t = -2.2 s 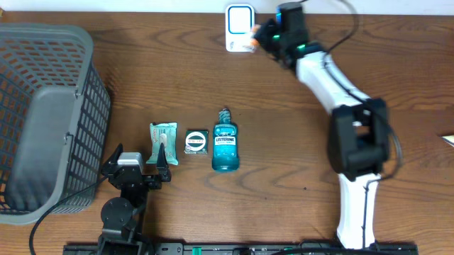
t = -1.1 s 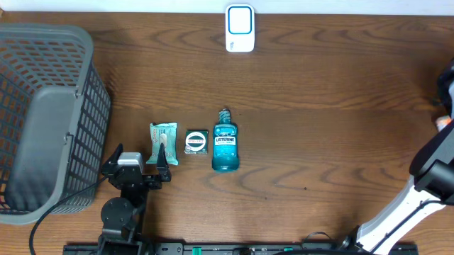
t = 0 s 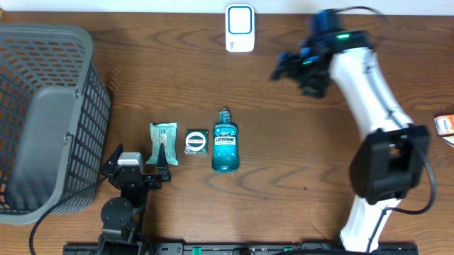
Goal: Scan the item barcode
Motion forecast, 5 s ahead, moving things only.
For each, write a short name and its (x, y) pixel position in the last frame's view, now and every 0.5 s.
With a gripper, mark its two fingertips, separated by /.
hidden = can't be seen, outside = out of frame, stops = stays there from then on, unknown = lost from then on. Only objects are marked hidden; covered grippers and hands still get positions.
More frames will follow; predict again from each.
robot's right gripper: (270, 79)/(300, 91) (215, 121)/(248, 116) (210, 142)/(240, 133) (224, 145)/(240, 140) (231, 145)/(236, 143) (231, 150)/(240, 144) (230, 150)/(243, 143) (221, 139)/(242, 128) (225, 124)/(260, 109) (237, 148)/(272, 135) (225, 156)/(255, 144)

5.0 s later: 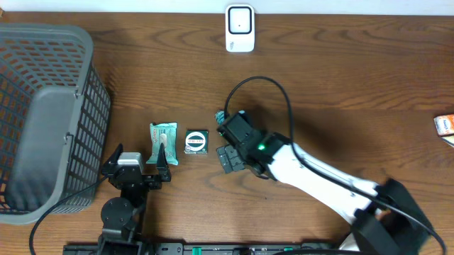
blue Listerine mouthwash bottle: (233, 140) (233, 140) (239, 138) (244, 140) (244, 146) (239, 155) (233, 162) (236, 112) (240, 65) (242, 25) (243, 14)
robot's right gripper: (225, 156)/(255, 144) (223, 159)/(248, 148) (237, 159)/(244, 156) (245, 159)/(253, 156) (251, 161)/(257, 156) (251, 180)/(254, 174) (250, 185)/(251, 177) (249, 132)/(255, 124) (247, 85)/(255, 78) (251, 46)/(259, 41) (253, 30)/(259, 24)

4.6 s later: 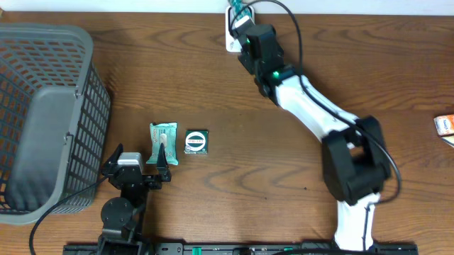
blue Listerine mouthwash bottle: (242, 17) (243, 13) (273, 15) (362, 28) (417, 75) (433, 92) (438, 100) stops
small dark green box with round white label: (196, 142) (196, 142) (196, 142) (196, 142) (196, 142) (196, 142) (196, 142) (196, 142) (200, 141) (215, 140) (231, 139)
robot's right gripper: (252, 40)/(260, 34) (254, 29)/(260, 23) (278, 23)/(284, 18) (366, 44)/(372, 40) (415, 91)/(424, 90) (415, 100)/(450, 108) (334, 58)/(363, 66) (202, 90)/(229, 87) (178, 129)/(211, 124) (189, 140)/(216, 137) (205, 147)/(221, 144)

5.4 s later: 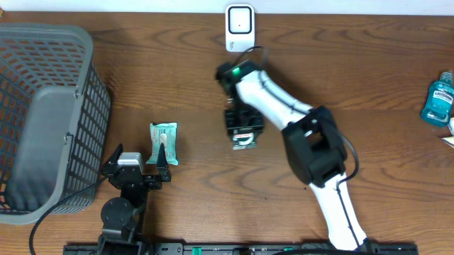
small dark green box with round white label: (243, 138) (270, 139) (269, 140) (266, 125) (264, 80) hidden hidden hidden hidden (413, 88) (414, 90)
robot's right gripper: (236, 139)/(252, 138) (262, 140)/(279, 143) (259, 142)/(275, 146) (257, 131)/(273, 134) (255, 78)/(271, 79) (239, 27)/(256, 27) (231, 9)/(247, 7) (233, 11)/(249, 8) (297, 19)/(314, 17) (395, 64)/(413, 67) (399, 74)/(433, 84)

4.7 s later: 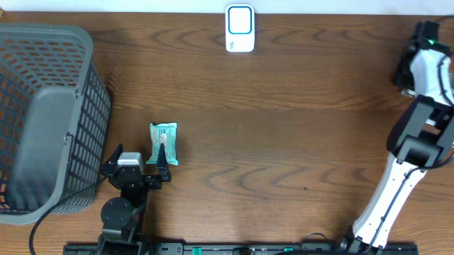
mint green wipes packet: (163, 143) (163, 143) (163, 143) (163, 143) (167, 142) (177, 135) (179, 132) (181, 133) (184, 138) (194, 142) (226, 148)
robot's right gripper: (409, 82)/(432, 88) (371, 46)/(403, 58) (229, 69)/(256, 71) (153, 129)/(180, 113) (160, 148)/(185, 131) (199, 141)/(222, 127) (211, 134)/(236, 128) (175, 109)/(207, 115) (160, 119)/(186, 108) (182, 147)/(201, 131) (220, 137)/(247, 124)

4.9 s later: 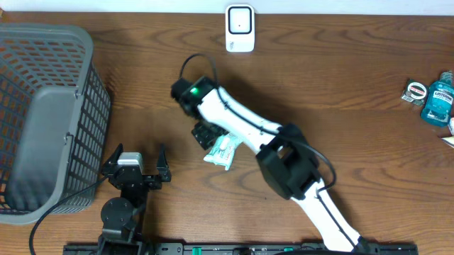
mint green wipes packet: (226, 148) (226, 148) (231, 149) (236, 149) (240, 145) (244, 143) (250, 147) (240, 153) (216, 158) (210, 154) (213, 146)
robot's right gripper: (214, 143)/(239, 125) (216, 125)/(248, 130) (220, 150)/(241, 150) (234, 153)/(244, 151) (236, 153)/(257, 141) (244, 147)/(254, 141) (259, 146)/(259, 146) (225, 168)/(225, 168) (214, 161)/(214, 161) stops

